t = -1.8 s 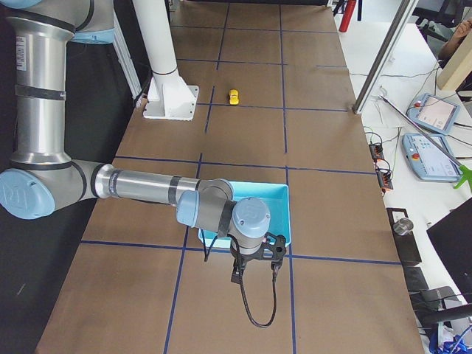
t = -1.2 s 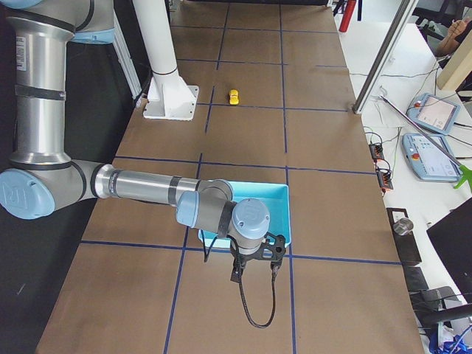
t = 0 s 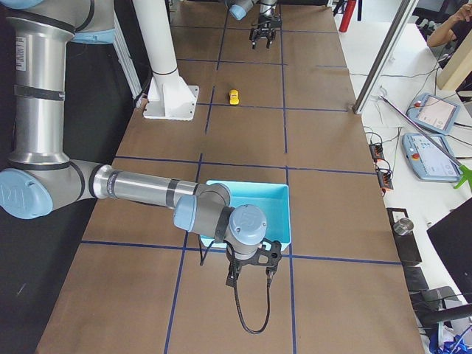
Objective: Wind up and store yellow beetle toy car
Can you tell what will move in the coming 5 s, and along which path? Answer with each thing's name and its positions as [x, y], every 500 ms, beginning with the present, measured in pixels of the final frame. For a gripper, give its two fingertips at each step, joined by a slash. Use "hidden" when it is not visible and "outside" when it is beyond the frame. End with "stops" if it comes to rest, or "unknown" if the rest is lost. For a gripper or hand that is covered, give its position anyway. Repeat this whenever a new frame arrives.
yellow beetle toy car: [234, 97] [234, 97] [234, 97] [234, 97] [234, 97] [234, 97] [234, 97] [235, 97] [238, 97] [246, 100] [253, 102]
robot's left gripper: [267, 49]/[254, 50] [259, 75]/[244, 74] [258, 82]/[242, 83] [249, 89]/[233, 89] [247, 93]/[231, 93] [246, 97]/[230, 97] [244, 99]/[228, 99] [240, 101]/[230, 101] [244, 99]/[235, 99] [255, 99]/[246, 99] [260, 106]/[251, 106]
robot's right gripper: [240, 250]/[232, 278] [229, 258]/[220, 285] [228, 244]/[220, 271] [227, 240]/[218, 267] [230, 233]/[222, 260] [228, 234]/[224, 262] [233, 237]/[231, 265] [236, 243]/[234, 271] stops

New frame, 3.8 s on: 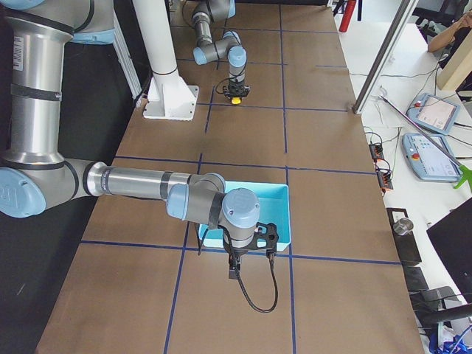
yellow beetle toy car: [236, 97] [243, 99] [251, 101] [256, 103] [256, 103] [255, 103] [255, 101] [254, 99] [254, 96] stops
robot's left gripper: [240, 100]/[232, 100] [252, 98]/[243, 98] [258, 104]/[249, 104] [261, 108]/[252, 108] [260, 109]/[251, 108] [260, 109]/[251, 108] [259, 107]/[250, 107] [258, 104]/[249, 104] [257, 103]/[249, 102] [258, 99]/[250, 99] [257, 97]/[249, 96]

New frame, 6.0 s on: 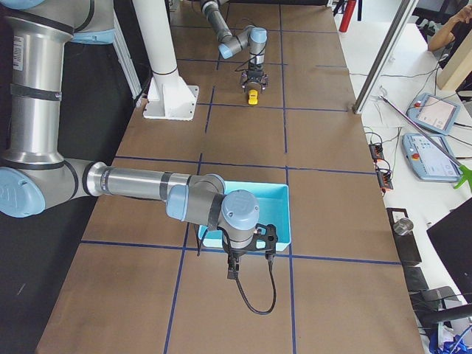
yellow beetle toy car: [253, 97] [252, 128] [252, 159] [251, 180] stops
robot's left gripper: [260, 94]/[246, 92] [261, 94]/[246, 92] [260, 94]/[246, 92] [262, 93]/[247, 91] [273, 83]/[259, 83] [286, 67]/[271, 69] [293, 52]/[279, 55] [295, 27]/[284, 32] [287, 1]/[280, 8] outside outside
robot's right gripper: [235, 243]/[233, 271] [235, 243]/[233, 271] [235, 243]/[233, 271] [235, 244]/[232, 272] [235, 243]/[233, 271] [235, 241]/[233, 269] [243, 224]/[245, 251] [245, 192]/[258, 211] [238, 174]/[257, 183] [233, 163]/[252, 168] [234, 165]/[255, 166]

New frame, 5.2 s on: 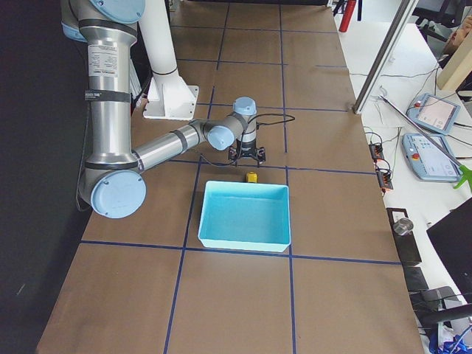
yellow beetle toy car: [251, 180] [251, 180] [251, 180] [251, 180] [253, 179] [254, 179] [253, 165] [251, 145] [245, 118] [238, 106] [234, 99]
robot's right gripper: [237, 166]/[257, 167] [240, 176]/[260, 176] [240, 179]/[260, 180] [241, 180]/[261, 181] [244, 180]/[263, 181] [249, 181]/[259, 181] [250, 168]/[260, 168] [245, 143]/[255, 142] [239, 114]/[247, 114] [230, 100]/[238, 99] [228, 98]/[236, 97]

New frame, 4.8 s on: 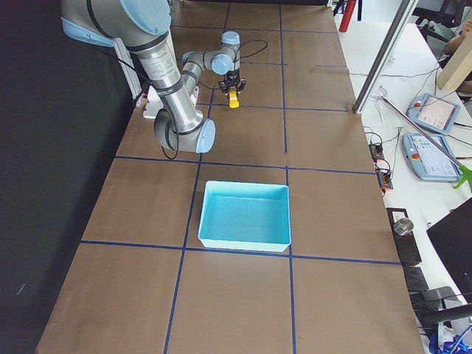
robot's right gripper: [229, 98]/[236, 97] [230, 98]/[237, 97] [233, 97]/[240, 96] [232, 96]/[241, 95] [228, 92]/[244, 90] [232, 93]/[248, 92] [249, 113]/[268, 115] [262, 160]/[281, 171] [258, 200]/[269, 221] [241, 230]/[243, 257] [236, 237]/[234, 265]

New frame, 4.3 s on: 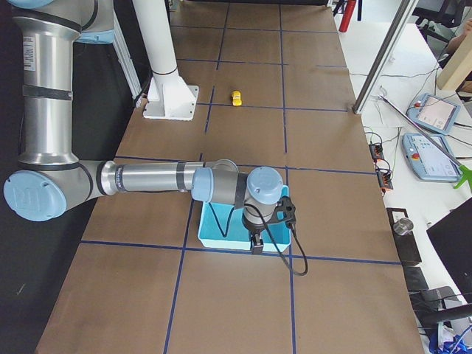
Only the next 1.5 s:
robot's right gripper: [248, 222]/[253, 248] [236, 236]/[235, 264] [244, 234]/[241, 262] [253, 229]/[249, 256]

